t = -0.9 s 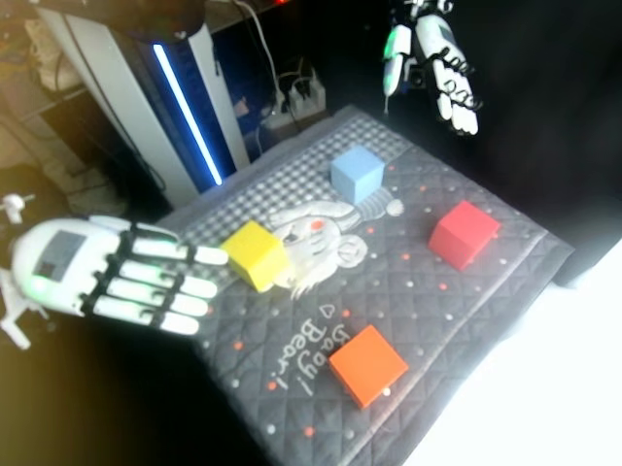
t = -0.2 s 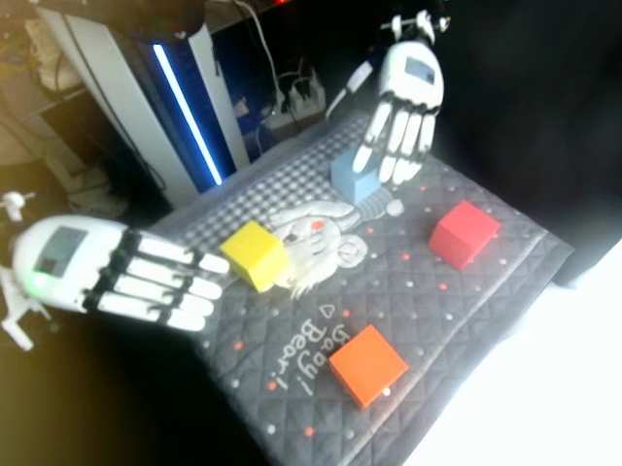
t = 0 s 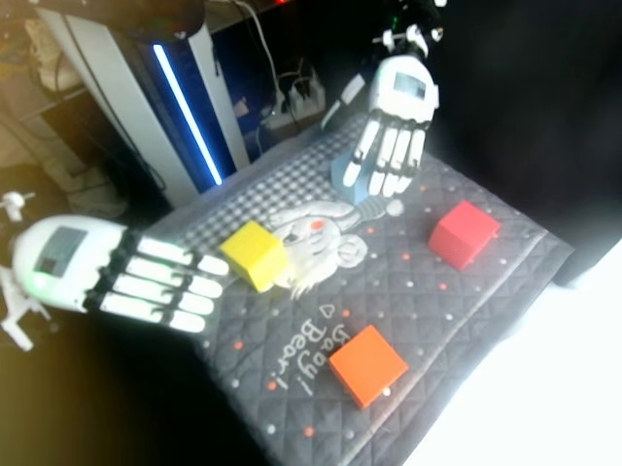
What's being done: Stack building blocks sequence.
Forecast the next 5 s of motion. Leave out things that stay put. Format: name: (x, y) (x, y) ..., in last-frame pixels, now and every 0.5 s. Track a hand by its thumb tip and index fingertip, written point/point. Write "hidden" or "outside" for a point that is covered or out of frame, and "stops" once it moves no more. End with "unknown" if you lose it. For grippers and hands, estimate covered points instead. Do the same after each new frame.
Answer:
light blue cube: (357, 174) (362, 176) (401, 159) (464, 185) (473, 201) (478, 208) stops
left robot hand: (175, 250)/(227, 268) (175, 249)/(227, 265) (175, 249)/(228, 265) (177, 251)/(230, 267) (177, 252)/(230, 270) (177, 252)/(229, 271) (188, 240)/(237, 249) (223, 219)/(272, 208) (228, 219)/(294, 198) (229, 237)/(304, 219) (233, 245)/(287, 241)
right robot hand: (323, 127)/(347, 185) (351, 151)/(361, 196) (379, 132)/(403, 175) (436, 166)/(489, 207) (442, 183)/(499, 225) (432, 183)/(516, 226) (400, 145)/(507, 153) (357, 95)/(432, 76) (349, 91)/(420, 76) (352, 98)/(422, 85) (352, 99)/(423, 90)

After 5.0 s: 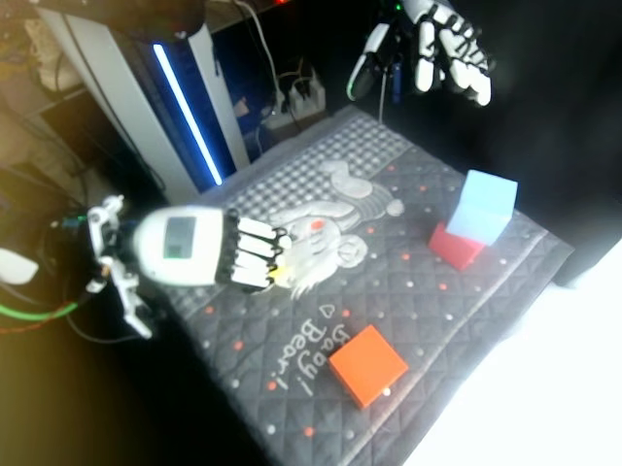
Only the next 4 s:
yellow cube: (255, 254) (283, 272) (340, 319) (369, 348) (367, 350) (366, 353) (366, 356) (357, 357) (356, 356)
left robot hand: (233, 245)/(287, 241) (259, 256)/(319, 245) (312, 298)/(387, 300) (339, 326)/(423, 342) (338, 330)/(423, 351) (336, 332)/(429, 358) (329, 330)/(459, 352) (320, 302)/(455, 292) (318, 278)/(456, 247)
right robot hand: (352, 99)/(423, 90) (354, 100)/(425, 97) (354, 104)/(421, 105) stops

